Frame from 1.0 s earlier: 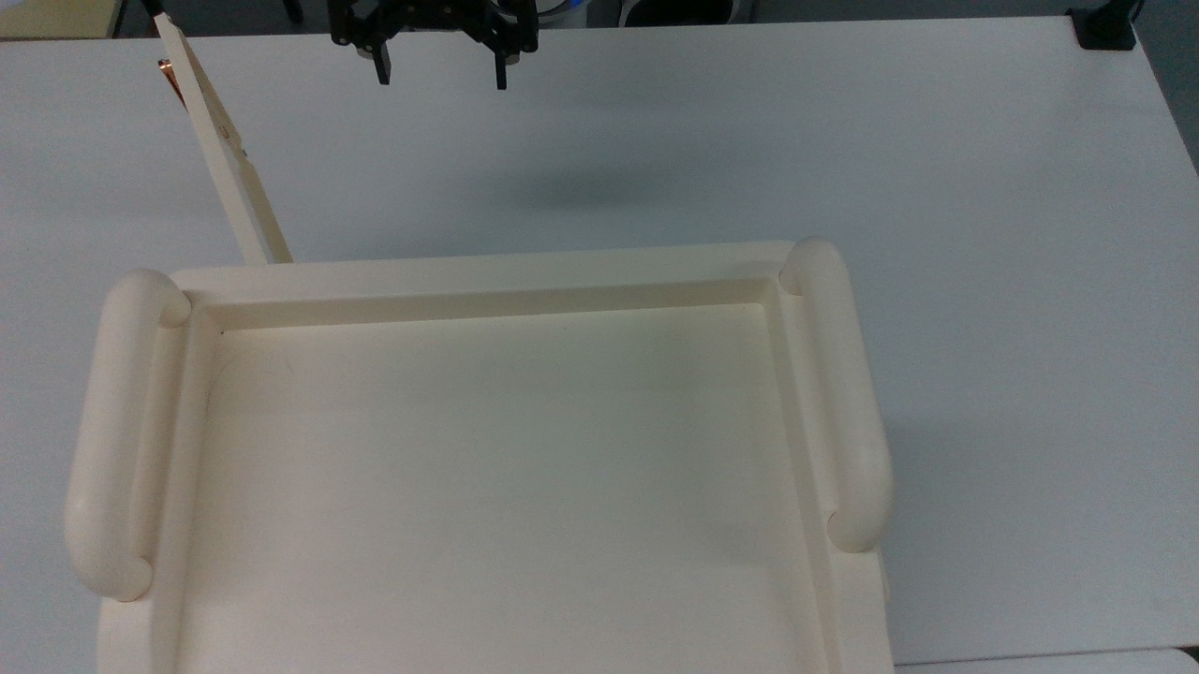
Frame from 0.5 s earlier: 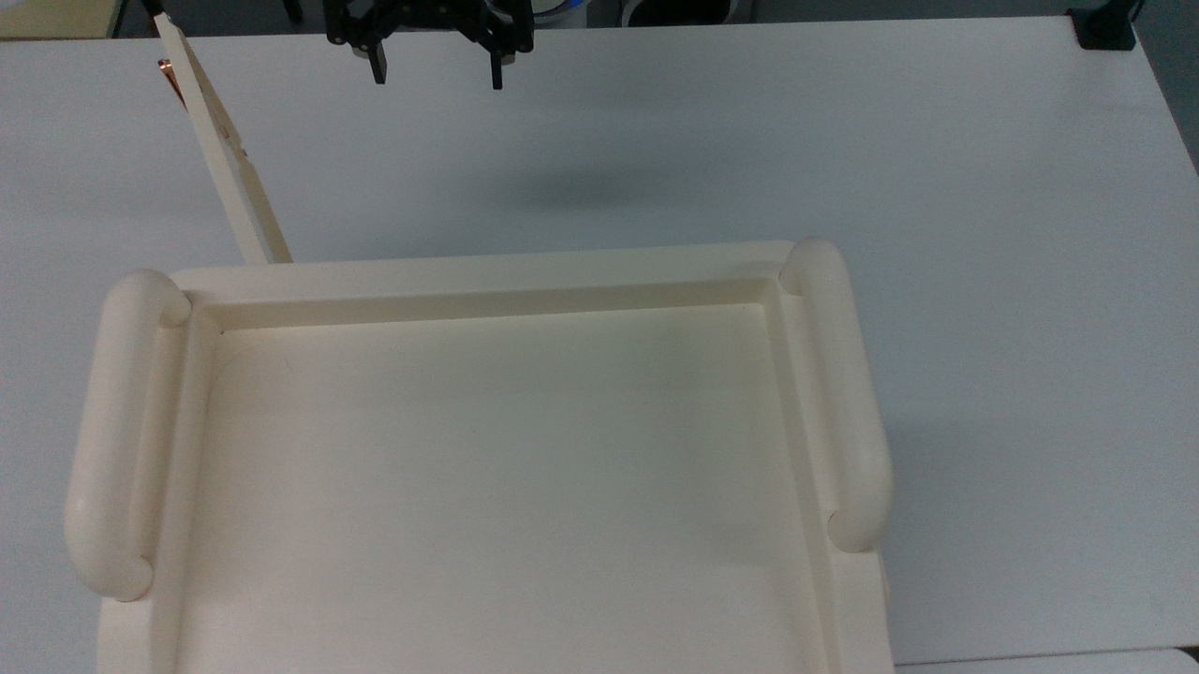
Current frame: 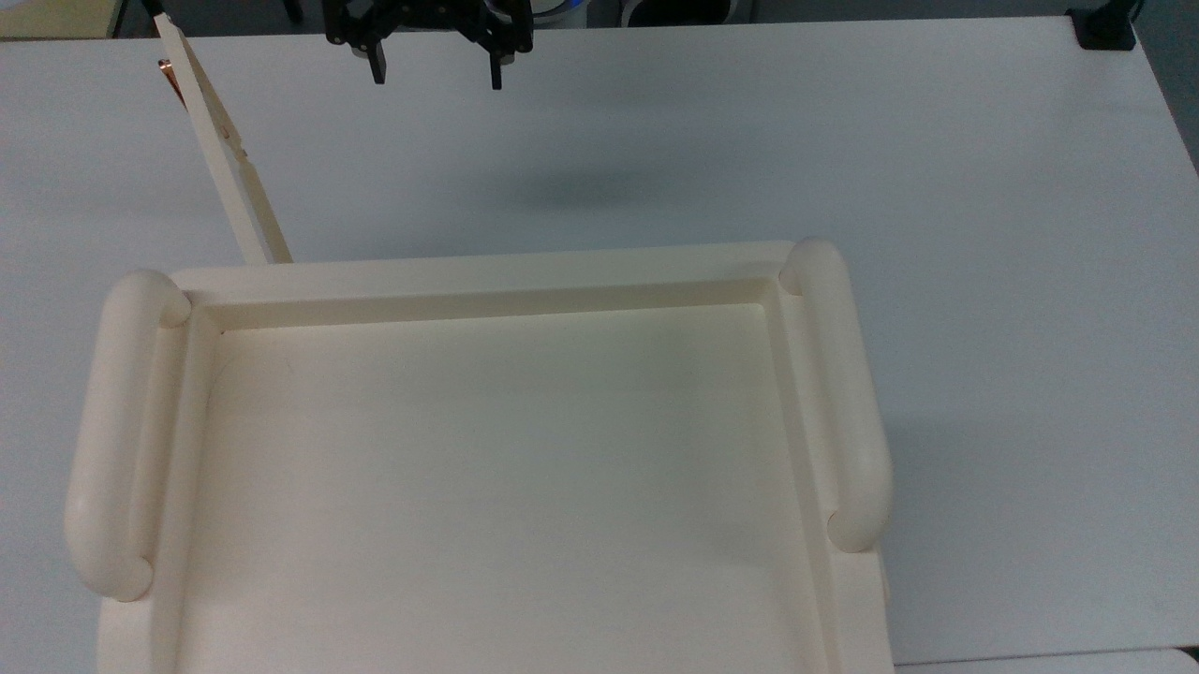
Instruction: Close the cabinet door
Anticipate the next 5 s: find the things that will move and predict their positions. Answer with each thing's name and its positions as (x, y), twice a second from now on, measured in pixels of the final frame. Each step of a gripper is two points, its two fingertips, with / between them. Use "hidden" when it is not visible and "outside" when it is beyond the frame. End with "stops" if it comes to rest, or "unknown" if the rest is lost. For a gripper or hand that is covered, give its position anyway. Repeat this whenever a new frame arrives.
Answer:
cream cabinet door: (238, 180) (238, 180) (238, 180) (238, 180) (238, 180) (238, 180) (238, 180) (278, 183) (399, 193) hidden hidden
gripper: (389, 81)/(496, 85) (409, 89)/(479, 92) (444, 94)/(445, 94) (423, 80)/(424, 80) (305, 20)/(305, 20) (145, 10)/(147, 11) (88, 53)/(89, 53) (207, 114)/(208, 114) (347, 127)/(348, 127) (407, 193)/(408, 193) (455, 293)/(457, 293)

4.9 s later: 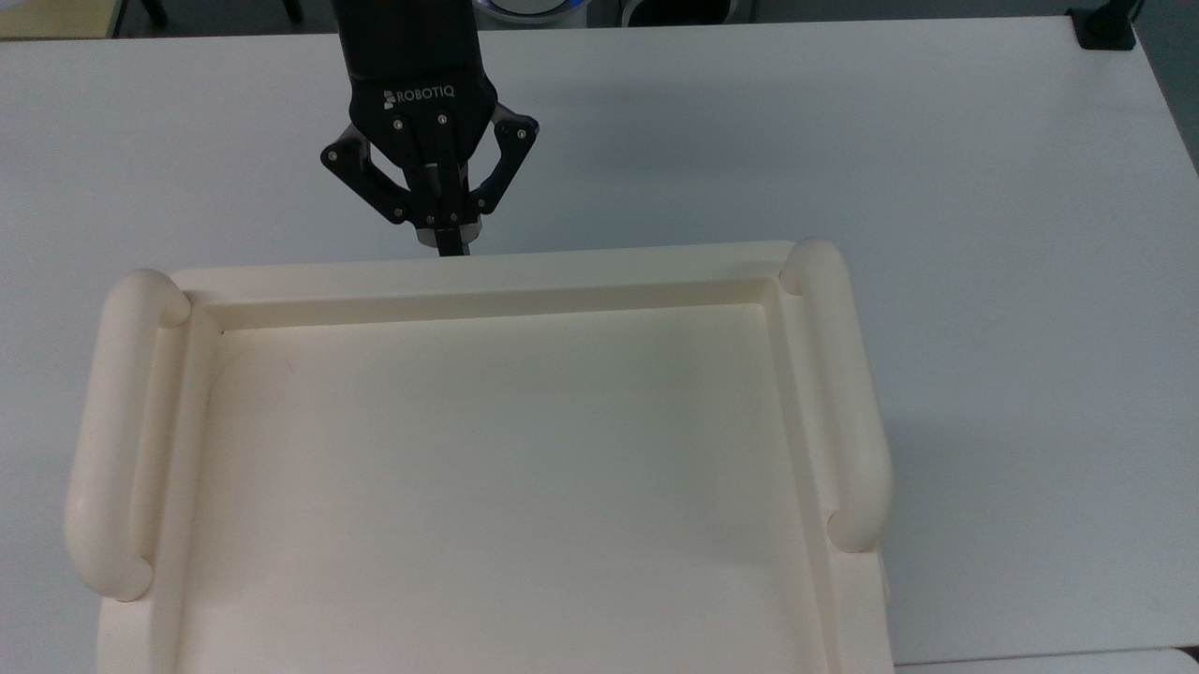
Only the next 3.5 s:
gripper: (459, 287)/(460, 287) (444, 309)/(445, 309) (442, 311)/(444, 311) (436, 316)/(438, 316) (453, 279)/(454, 279) (429, 141)/(430, 141) (421, 122)/(452, 121) (364, 101)/(473, 107)

